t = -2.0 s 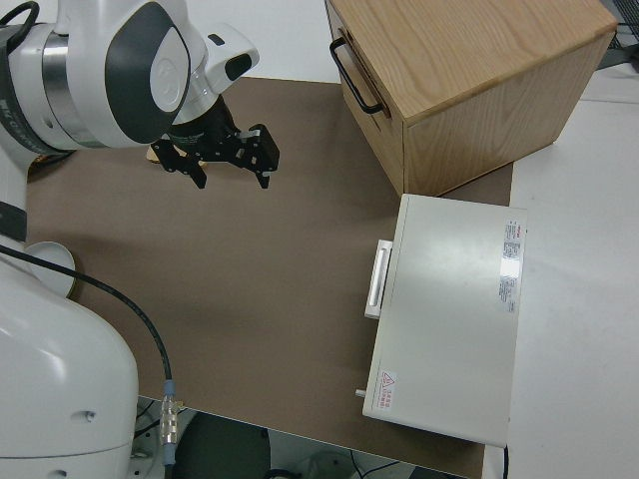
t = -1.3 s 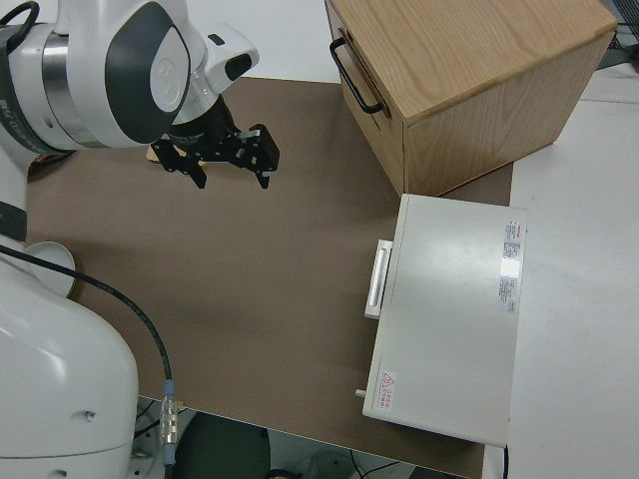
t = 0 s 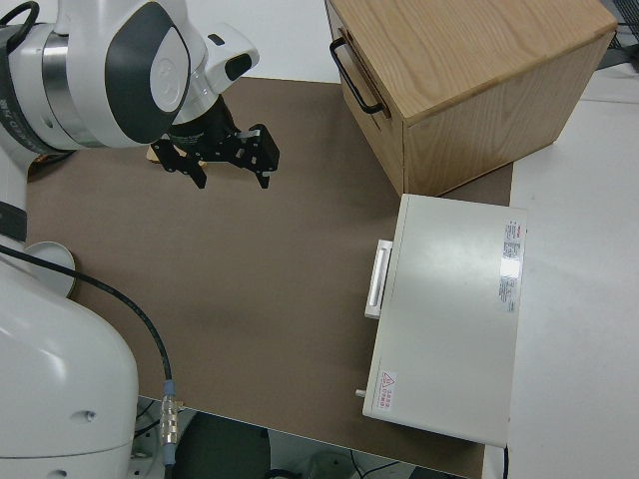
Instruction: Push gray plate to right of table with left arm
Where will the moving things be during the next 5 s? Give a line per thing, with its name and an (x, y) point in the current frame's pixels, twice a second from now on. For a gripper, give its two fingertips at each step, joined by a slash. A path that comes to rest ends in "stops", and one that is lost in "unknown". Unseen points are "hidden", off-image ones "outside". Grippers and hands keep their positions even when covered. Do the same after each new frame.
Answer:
gray plate: (43, 276) (43, 276) (43, 276) (43, 276) (43, 271) (44, 266) (47, 262) (58, 260) (68, 258) (92, 263) (118, 269)
left gripper: outside outside (11, 273)/(13, 266) (13, 273)/(15, 266) (15, 268)/(17, 261) (17, 263)/(19, 256) (19, 259)/(21, 252) (30, 258)/(32, 251) (41, 257)/(43, 250) (65, 263)/(67, 256) (90, 270)/(92, 263)

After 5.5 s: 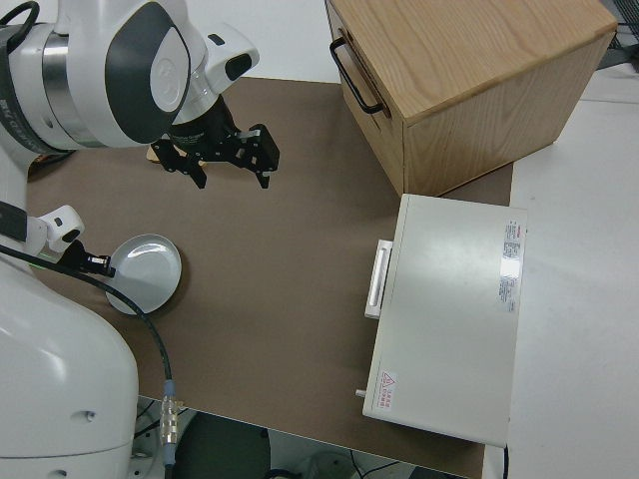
gray plate: (143, 274) (182, 281) (203, 283) (216, 283) (222, 283) stops
left gripper: (113, 276)/(115, 269) (150, 285)/(152, 278) (171, 288)/(172, 281) (182, 288)/(183, 281) (189, 286)/(190, 279) (191, 282)/(192, 275) (193, 278)/(195, 271) (179, 266)/(181, 259) (139, 247)/(143, 240) (78, 223)/(82, 216) (33, 206)/(38, 199)

